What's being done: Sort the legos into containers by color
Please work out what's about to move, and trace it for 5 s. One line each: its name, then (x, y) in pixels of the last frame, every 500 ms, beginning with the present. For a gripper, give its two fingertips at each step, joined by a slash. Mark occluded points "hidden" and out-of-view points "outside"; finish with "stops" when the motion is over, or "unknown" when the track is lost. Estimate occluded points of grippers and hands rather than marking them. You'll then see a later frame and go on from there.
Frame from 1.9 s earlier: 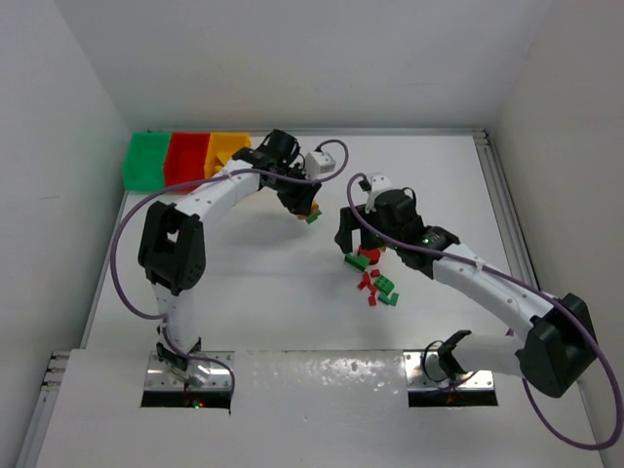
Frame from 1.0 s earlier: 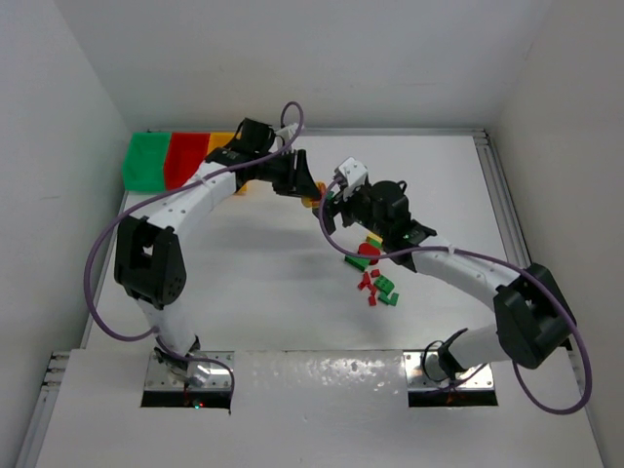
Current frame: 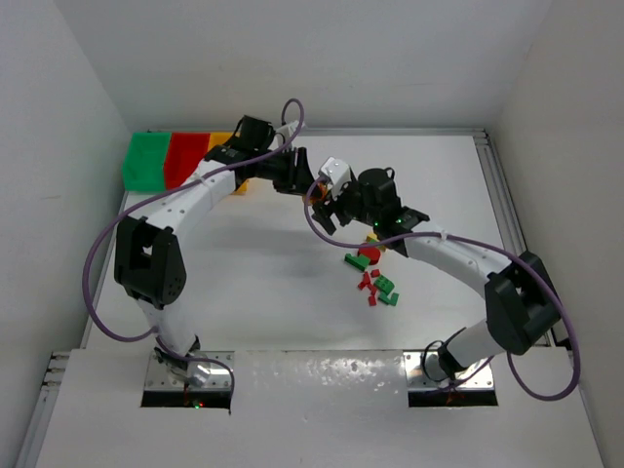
rounded yellow-orange lego: (315, 194) (314, 195) (313, 194) (302, 174) (286, 159) hidden (235, 162) hidden (235, 162) stops
green lego brick: hidden hidden hidden (331, 234) (330, 229) (328, 224) (328, 222) (332, 208) (330, 186) (313, 186) (308, 186)
small green lego brick: hidden hidden hidden (328, 236) (327, 229) (325, 223) (325, 221) (328, 208) (323, 188) (303, 190) (298, 190)
robot's left gripper: (315, 194)/(322, 194) (314, 195)/(321, 195) (312, 196)/(320, 197) (305, 178)/(313, 179) (227, 139)/(238, 141) (224, 160)/(234, 162) (226, 148)/(247, 151) (289, 184)/(296, 200) (280, 188)/(284, 216) (290, 179)/(298, 201) (300, 183)/(305, 200)
robot's right gripper: (313, 214)/(331, 192) (318, 206)/(328, 192) (319, 211)/(329, 197) (330, 237)/(340, 224) (328, 225)/(339, 213) (327, 223)/(339, 212) (327, 223)/(338, 211) (330, 208)/(342, 198) (329, 186)/(343, 184) (309, 189)/(322, 188) (304, 189)/(317, 189)

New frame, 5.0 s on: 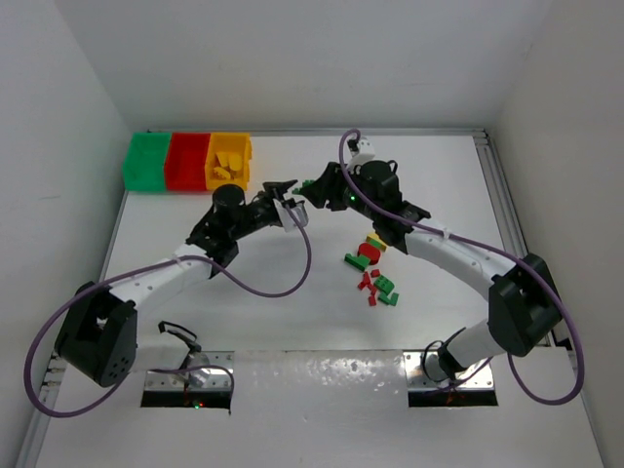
green lego brick: (308, 186) (307, 187) (308, 192) (307, 208) (308, 210) (308, 208) (305, 208) (305, 229) hidden hidden hidden
small green lego brick: (298, 190) (300, 189) (304, 190) (305, 202) (307, 203) (307, 201) (306, 196) (309, 185) (343, 178) (340, 181) (335, 186)
robot's left gripper: (299, 182)/(305, 200) (306, 190)/(308, 194) (306, 196)/(306, 202) (301, 207)/(301, 212) (302, 206)/(302, 212) (301, 205)/(302, 211) (301, 202)/(302, 208) (300, 224)/(299, 230) (251, 155)/(256, 159) (132, 122)/(138, 121) (145, 153)/(150, 152)
robot's right gripper: (304, 189)/(317, 189) (303, 190)/(316, 189) (301, 196)/(323, 193) (305, 191)/(328, 186) (296, 199)/(320, 198) (296, 199)/(317, 199) (301, 201)/(311, 201) (305, 194)/(317, 194) (341, 184)/(354, 186) (337, 186)/(350, 188) (333, 194)/(346, 194)

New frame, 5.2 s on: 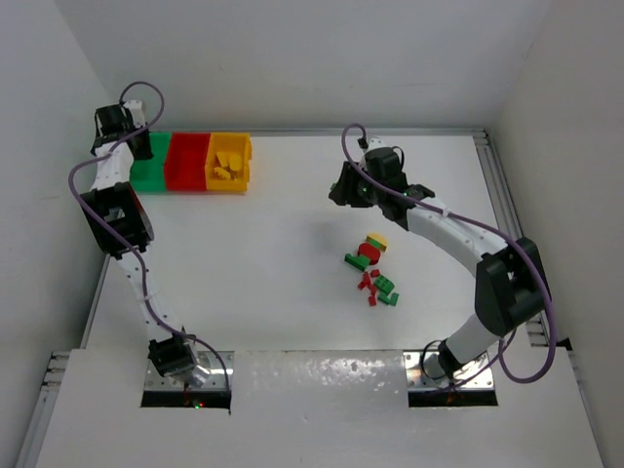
small green lego brick: (334, 187) (329, 186) (317, 181) (294, 196) (285, 203) (284, 200) (285, 195) (288, 189) (292, 196) (296, 203) (300, 214)
robot's left gripper: (145, 154)/(152, 154) (140, 151)/(155, 150) (244, 145)/(251, 177) (278, 182)/(279, 217) (286, 183)/(288, 206) (289, 199)/(288, 224) (290, 196)/(290, 214) (292, 200)/(292, 220) (296, 195)/(295, 227) stops
robot's right gripper: (332, 194)/(346, 195) (329, 194)/(342, 193) (315, 189)/(327, 186) (291, 204)/(302, 201) (281, 213)/(291, 210) (282, 208)/(292, 205) (279, 207)/(289, 204) (281, 201)/(292, 198) (284, 211)/(292, 208) (289, 213)/(298, 209) (296, 232)/(303, 224)

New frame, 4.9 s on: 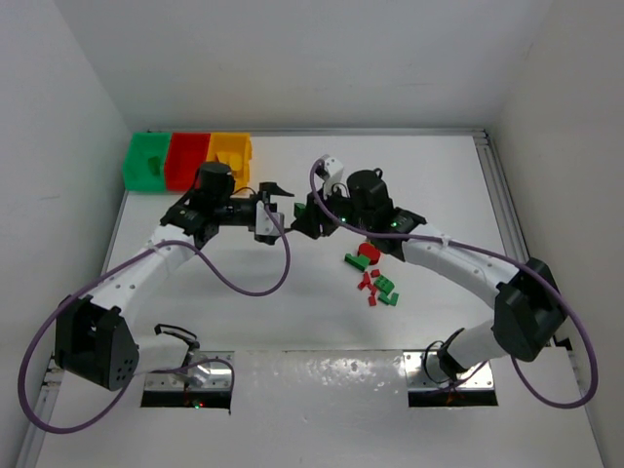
small green lego brick: (299, 210) (301, 227) (296, 230) (296, 230) (295, 231) (295, 224) (281, 198) (174, 133) hidden (142, 170) hidden
robot's left gripper: (294, 197)/(293, 228) (295, 216)/(291, 240) (303, 217)/(300, 239) (305, 221)/(300, 239) (306, 231)/(303, 242) (303, 222)/(302, 230) (280, 200)/(283, 207) (173, 145)/(180, 146) (151, 150)/(157, 149) (143, 154)/(157, 153) (134, 133)/(153, 130)
robot's right gripper: (293, 224)/(301, 218) (303, 247)/(307, 236) (298, 245)/(300, 234) (300, 245)/(302, 233) (300, 247)/(302, 236) (311, 247)/(319, 224) (319, 238)/(342, 213) (320, 219)/(349, 202) (318, 221)/(345, 204) (318, 224)/(346, 207) (340, 217)/(346, 215)

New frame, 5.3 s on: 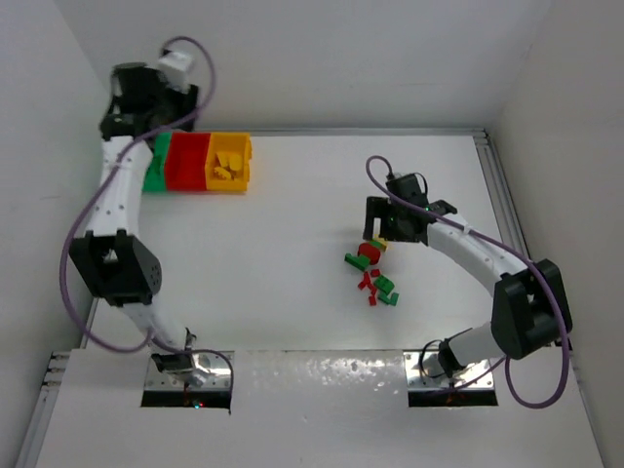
wide studded green lego brick: (384, 285) (384, 285) (384, 285) (384, 285) (384, 285) hidden hidden hidden hidden (242, 182) (196, 168)
robot's left gripper: (179, 107)/(199, 115) (243, 181)/(258, 190) (243, 179)/(258, 188) (243, 178)/(258, 188) (245, 179)/(259, 188) (296, 189)/(308, 201) (299, 199)/(312, 207) (308, 210)/(313, 212) (309, 210)/(313, 212) (254, 178)/(260, 178) (137, 145)/(146, 143)
robot's right gripper: (364, 235)/(395, 237) (383, 280)/(403, 280) (381, 290)/(402, 286) (379, 285)/(391, 279) (382, 282)/(390, 277) (326, 224)/(333, 217) (305, 217)/(312, 211) (303, 215)/(309, 208) (300, 215)/(314, 203) (305, 208)/(335, 186) (314, 222)/(343, 201)

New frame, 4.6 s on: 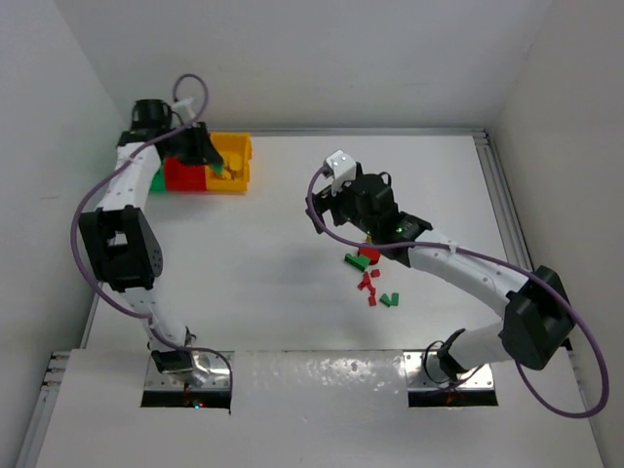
wide studded green lego brick: (216, 167) (190, 169) (163, 171) (151, 174) hidden hidden hidden (151, 174) stops
robot's left gripper: (216, 161)/(223, 161) (131, 139)/(140, 138) (135, 150)/(146, 150) (135, 142)/(151, 141) (208, 132)/(221, 136) (221, 165)/(233, 169) (221, 166)/(233, 169) (319, 214)/(323, 230) (376, 266)/(366, 286) (397, 299)/(385, 313) (392, 300)/(384, 313)
robot's right gripper: (308, 209)/(337, 188) (315, 225)/(343, 205) (315, 228)/(343, 208) (322, 226)/(343, 212) (366, 262)/(373, 259) (400, 288)/(408, 288) (396, 294)/(404, 294) (407, 253)/(425, 257) (438, 231)/(456, 242) (431, 242)/(449, 251) (426, 243)/(443, 253)

